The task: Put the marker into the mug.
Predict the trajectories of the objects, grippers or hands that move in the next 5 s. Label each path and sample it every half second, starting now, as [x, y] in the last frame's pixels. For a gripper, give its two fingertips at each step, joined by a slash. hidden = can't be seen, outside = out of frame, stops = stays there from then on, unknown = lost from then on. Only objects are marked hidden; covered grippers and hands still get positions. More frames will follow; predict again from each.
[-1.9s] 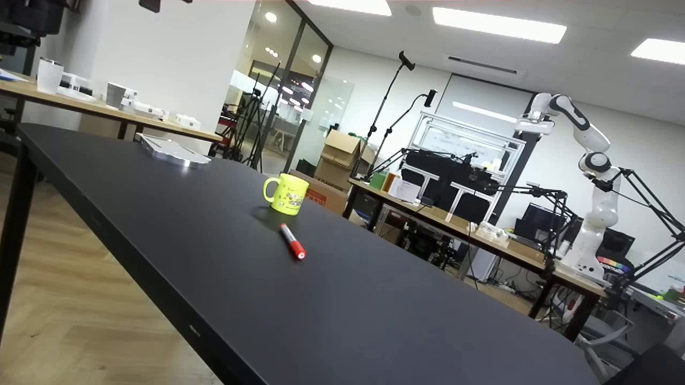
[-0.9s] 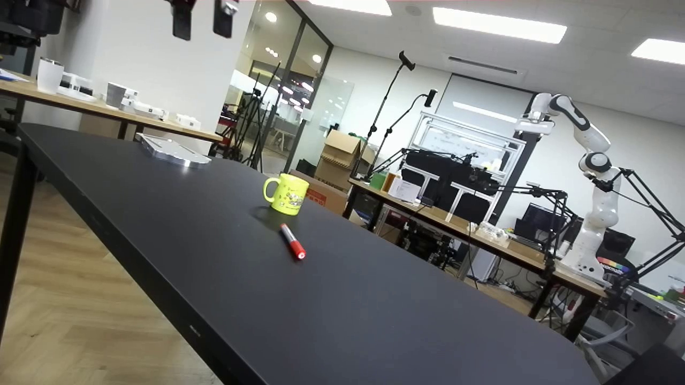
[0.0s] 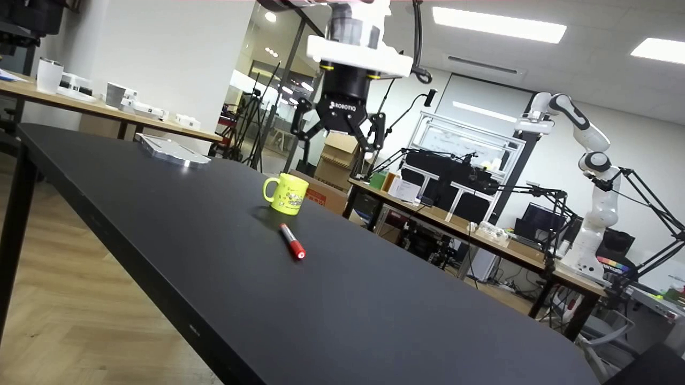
red-capped marker: [293, 242] [293, 242] [293, 242] [293, 242] [293, 242] [293, 242] [294, 242] [301, 242] [325, 218] [343, 169] [334, 132]
gripper: [358, 172]/[308, 164] [345, 175]/[309, 166] [340, 176]/[306, 167] [339, 189]/[305, 184] [324, 213]/[290, 208] [314, 228]/[281, 222] [306, 235]/[284, 230] [300, 234]/[293, 232] [321, 211]/[315, 210] [342, 150]/[336, 150] [334, 107]/[329, 107]

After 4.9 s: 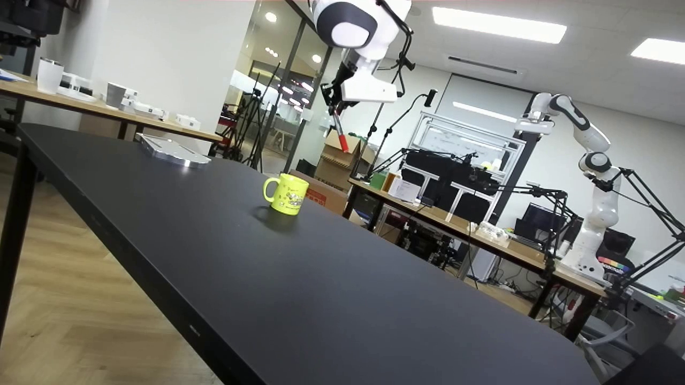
red-capped marker: [339, 132] [318, 133] [292, 145] [292, 155] [294, 157] [294, 157] [292, 160] [289, 168] [288, 177] [287, 185] [287, 188]
gripper: [338, 114]/[332, 114] [314, 114]/[309, 113] [287, 124]/[282, 123] [285, 134]/[281, 135] [286, 134]/[283, 135] [287, 135]/[284, 136] [285, 137]/[281, 138] [281, 144]/[278, 145] [282, 149]/[279, 151] [285, 153]/[280, 155] [297, 139]/[284, 146]

